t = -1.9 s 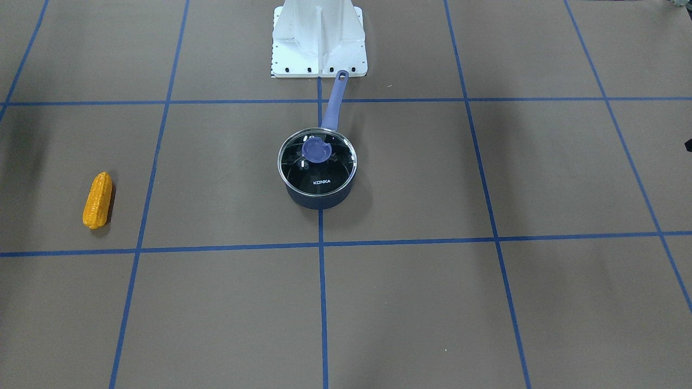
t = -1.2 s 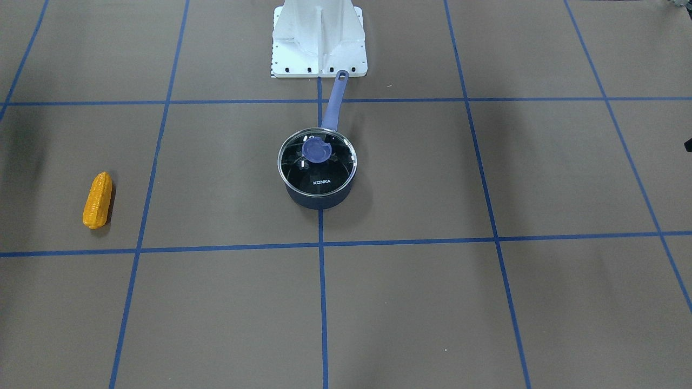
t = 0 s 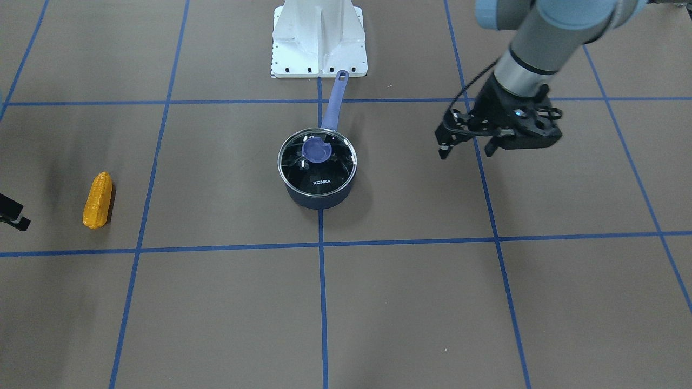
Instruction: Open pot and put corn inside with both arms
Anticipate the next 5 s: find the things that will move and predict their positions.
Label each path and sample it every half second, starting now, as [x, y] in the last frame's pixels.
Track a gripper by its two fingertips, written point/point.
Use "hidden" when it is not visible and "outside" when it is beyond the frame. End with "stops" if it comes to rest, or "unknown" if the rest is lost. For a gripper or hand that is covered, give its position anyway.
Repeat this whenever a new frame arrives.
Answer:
robot's left gripper: [487, 155]/[445, 157] [402, 139]/[360, 144] [360, 143]/[317, 149] [345, 144]/[303, 150] [339, 148]/[299, 154] [335, 151]/[296, 156] [335, 150]/[295, 156] [334, 151]/[296, 156] [331, 152]/[299, 156] [328, 152]/[301, 156] [327, 147]/[299, 151]
robot's right gripper: [26, 227]/outside [84, 226]/[42, 225] [95, 218]/[54, 216] [110, 208]/[70, 207] [113, 206]/[74, 205] [113, 206]/[73, 205] [122, 205]/[83, 205] [121, 207]/[89, 206] [119, 207]/[94, 207] [116, 207]/[100, 207] [118, 209]/[102, 209]

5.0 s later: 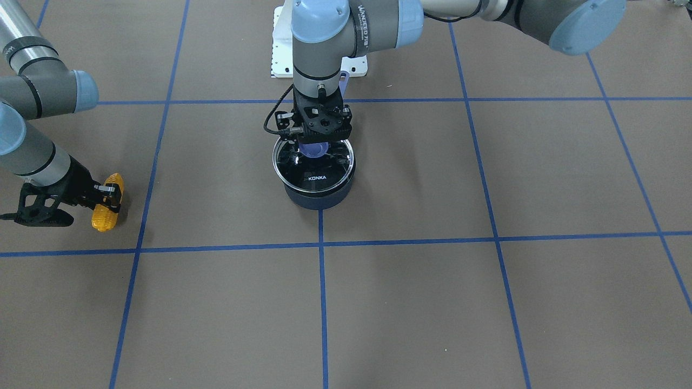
yellow corn cob: [108, 202] [128, 193] [148, 184] [180, 173] [219, 160] [259, 147] [276, 142] [284, 140] [288, 143] [293, 145] [303, 155]
glass lid with blue knob: [314, 159] [363, 163] [413, 168] [457, 174] [499, 182] [540, 189] [554, 183] [560, 176] stops
robot's left gripper: [327, 148]/[299, 151] [356, 141]/[327, 144] [425, 149]/[395, 149] [481, 168]/[451, 167] [531, 176]/[502, 172] [560, 182]/[533, 176] [573, 176]/[547, 170] [578, 169]/[553, 163] [580, 170]/[552, 163] [584, 167]/[548, 158] [589, 158]/[554, 147]
robot's right gripper: [118, 209]/[102, 209] [117, 213]/[101, 213] [143, 198]/[126, 196] [200, 181]/[183, 178] [239, 169]/[223, 166] [269, 157]/[253, 154] [288, 150]/[271, 147] [290, 149]/[274, 146] [290, 149]/[274, 147] [298, 153]/[282, 150] [308, 159]/[292, 156]

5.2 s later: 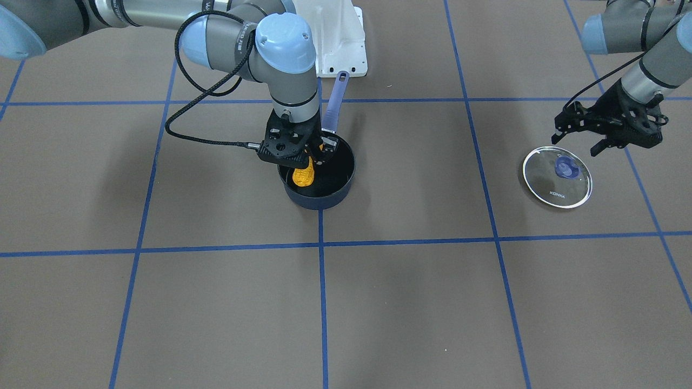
yellow corn cob: [308, 161] [314, 167] [320, 173] stops
robot's left gripper: [590, 154]/[554, 143] [590, 151]/[554, 140] [590, 151]/[554, 140] [610, 154]/[571, 144] [658, 155]/[615, 142] outside/[661, 148] outside outside stops
robot's right gripper: [314, 167]/[299, 163] [323, 174]/[307, 170] [331, 175]/[294, 170] [258, 204]/[212, 201] [93, 226]/[40, 232] outside outside outside outside outside outside

